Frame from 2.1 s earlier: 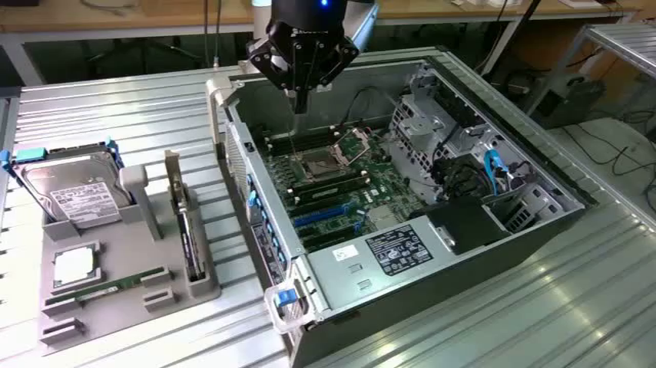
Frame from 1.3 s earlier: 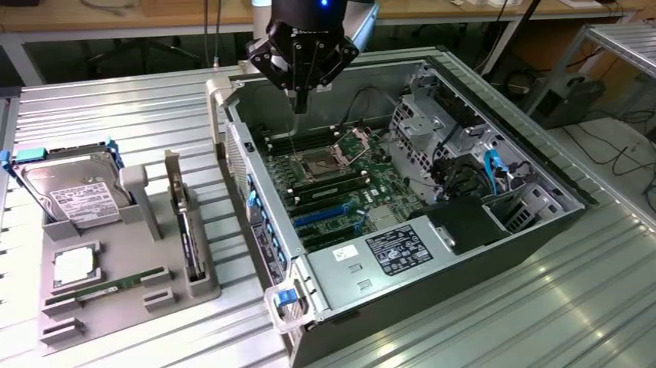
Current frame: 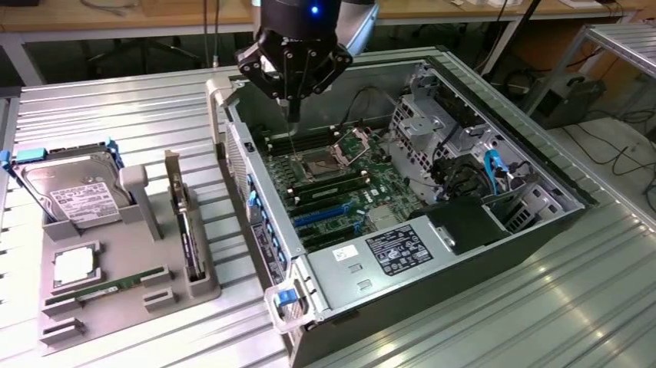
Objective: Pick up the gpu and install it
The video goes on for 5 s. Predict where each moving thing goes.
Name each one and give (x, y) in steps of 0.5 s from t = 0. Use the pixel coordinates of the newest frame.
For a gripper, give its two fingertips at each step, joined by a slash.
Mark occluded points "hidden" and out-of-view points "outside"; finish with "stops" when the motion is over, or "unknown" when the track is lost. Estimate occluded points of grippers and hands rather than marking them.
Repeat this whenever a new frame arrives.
gripper: (293, 117)/(292, 117) (280, 124)/(280, 124) (262, 130)/(262, 131) (243, 138)/(242, 138) (226, 146)/(225, 146) (206, 154)/(205, 154) (184, 164)/(183, 164) (175, 167)/(175, 168) stops

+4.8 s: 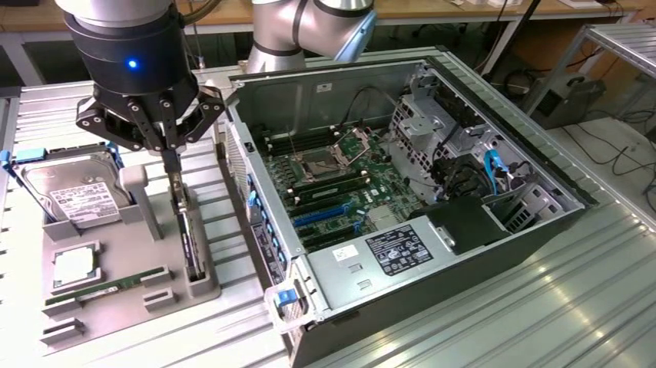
gripper: (175, 167)/(175, 168) (186, 166)/(164, 169) (193, 165)/(157, 171) (194, 172)/(159, 178) (195, 177)/(160, 183) (195, 183)/(161, 189) (195, 189)/(162, 196) (194, 194)/(162, 201) (194, 200)/(162, 206) (195, 204)/(163, 211) (197, 214)/(166, 219)

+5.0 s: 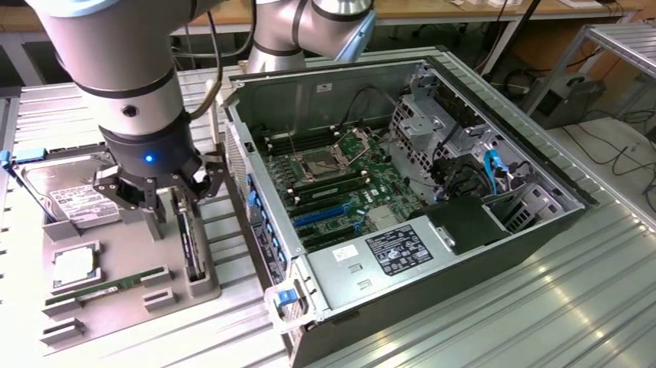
gripper: (197, 214)/(166, 219) (198, 218)/(168, 224) (199, 223)/(170, 228) (199, 225)/(170, 230) (195, 226)/(175, 230) stops

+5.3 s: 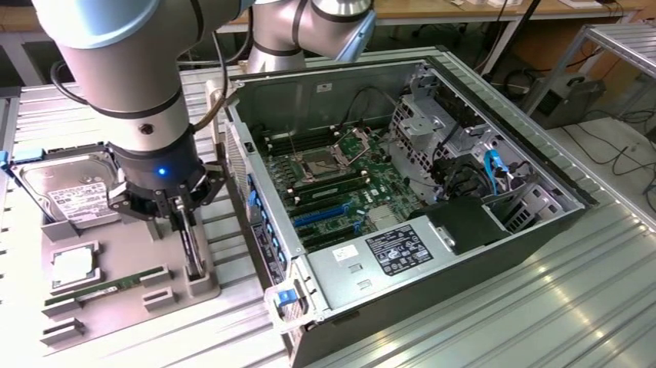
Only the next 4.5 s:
graphics card: (184, 226) (183, 215) (182, 204) (181, 194) (181, 182) (184, 169) (194, 156) (216, 144) (238, 133) (260, 121)
gripper: (192, 223)/(179, 227) (190, 213)/(177, 216) (189, 201)/(176, 205) (188, 188)/(174, 192) (187, 176)/(173, 179) (189, 161)/(173, 165) (197, 144)/(181, 148) (211, 128)/(194, 131) (232, 110)/(215, 113) (261, 103)/(245, 106)

